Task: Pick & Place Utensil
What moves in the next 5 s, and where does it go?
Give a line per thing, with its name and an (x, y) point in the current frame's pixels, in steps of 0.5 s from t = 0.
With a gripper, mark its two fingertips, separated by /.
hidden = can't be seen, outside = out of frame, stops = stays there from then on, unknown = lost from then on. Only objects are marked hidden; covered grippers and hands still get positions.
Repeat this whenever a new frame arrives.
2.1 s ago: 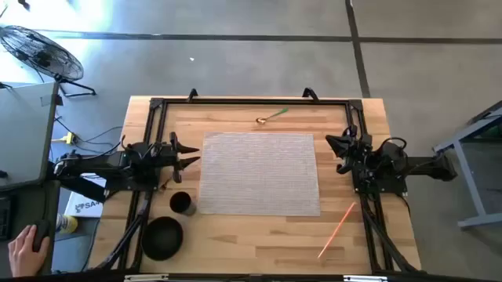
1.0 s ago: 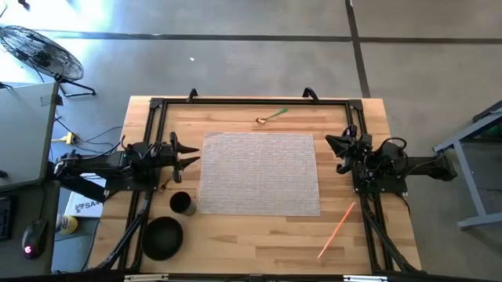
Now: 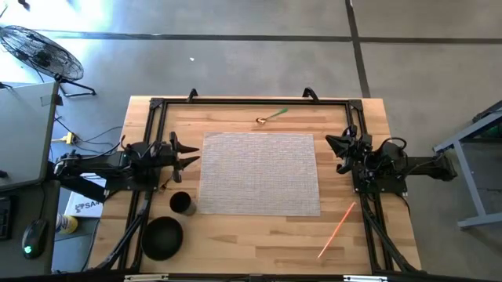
robot's left gripper: (199, 150)/(200, 157) (198, 148)/(199, 155) (199, 159)/(199, 166) (195, 158)/(194, 165) (191, 164)/(190, 170) (173, 165)/(173, 171) (164, 171)/(164, 177) (169, 180)/(168, 185) (171, 177)/(169, 187) (180, 189)/(175, 199) (183, 193)/(178, 204)

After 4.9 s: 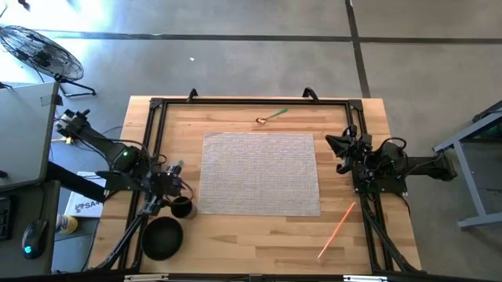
black cup: (184, 208) (184, 208) (184, 209) (184, 210) (183, 212) (182, 213) (182, 213) (186, 210) (196, 201) (203, 197) (210, 193)
robot's left gripper: (181, 196)/(176, 207) (186, 191)/(182, 203) (191, 195)/(188, 205) (189, 200)/(187, 203) (186, 201)/(185, 202) (185, 201)/(185, 203) (186, 199)/(184, 204) (186, 202)/(186, 203) (198, 189)/(198, 189) (212, 181)/(212, 181) (215, 181)/(214, 185)

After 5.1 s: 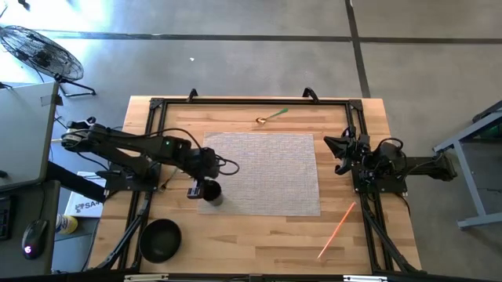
black cup: (212, 193) (212, 193) (212, 193) (212, 193) (212, 193) (212, 193) (217, 193) (223, 192) (229, 191) (255, 172) (287, 150)
robot's left gripper: (215, 178)/(214, 185) (199, 169)/(197, 181) (196, 167)/(195, 183) (200, 174)/(196, 192) (203, 186)/(200, 204) (208, 188)/(205, 206) (215, 190)/(214, 208) (222, 190)/(222, 208) (235, 187)/(235, 204) (263, 165)/(264, 181) (292, 142)/(295, 157)

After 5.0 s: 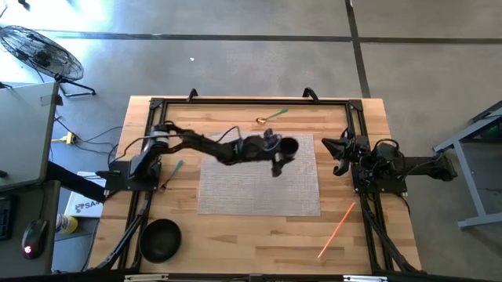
black cup: (287, 150) (305, 139) (302, 131) (304, 134) (306, 136) stops
robot's left gripper: (292, 142)/(295, 157) (306, 131)/(311, 145) (304, 127)/(310, 139) (303, 128)/(310, 143) (304, 136)/(311, 152) (302, 138)/(308, 153) (299, 140)/(305, 155) (298, 141)/(304, 156) (283, 148)/(290, 163) (282, 161)/(287, 178) (281, 159)/(287, 174)

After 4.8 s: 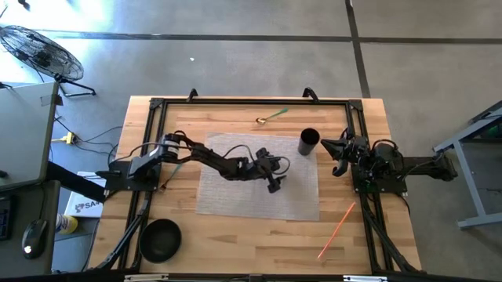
robot's left gripper: (280, 160)/(286, 176) (279, 154)/(286, 169) (281, 156)/(288, 170) (267, 136)/(276, 151) (245, 127)/(255, 139) (243, 130)/(253, 143) stops
robot's right gripper: (321, 141)/(322, 140) (321, 141)/(321, 141) (321, 141)/(321, 141) (321, 142)/(321, 141) (321, 141)/(321, 141) (325, 141)/(325, 141) (309, 160)/(309, 159) (311, 181)/(311, 181) (310, 223)/(310, 223) (322, 250)/(321, 250) (329, 254)/(328, 249)

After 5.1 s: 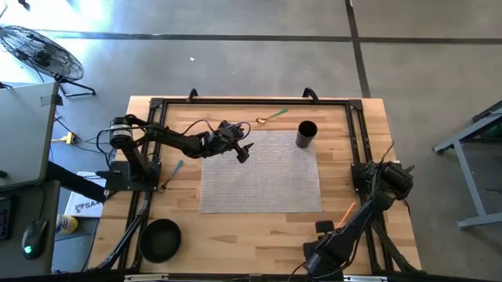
orange straw: (336, 230) (336, 230) (340, 230) hidden hidden hidden hidden (305, 109) (306, 126) (302, 132) (302, 132)
robot's right gripper: (328, 254)/(327, 248) (325, 251)/(324, 246) (315, 243)/(315, 243) (296, 224)/(296, 224) (291, 164)/(291, 164) (327, 99)/(327, 99) (305, 93)/(305, 93) (310, 96)/(310, 96) (305, 116)/(306, 115) (308, 112)/(314, 106) (301, 150)/(304, 142)

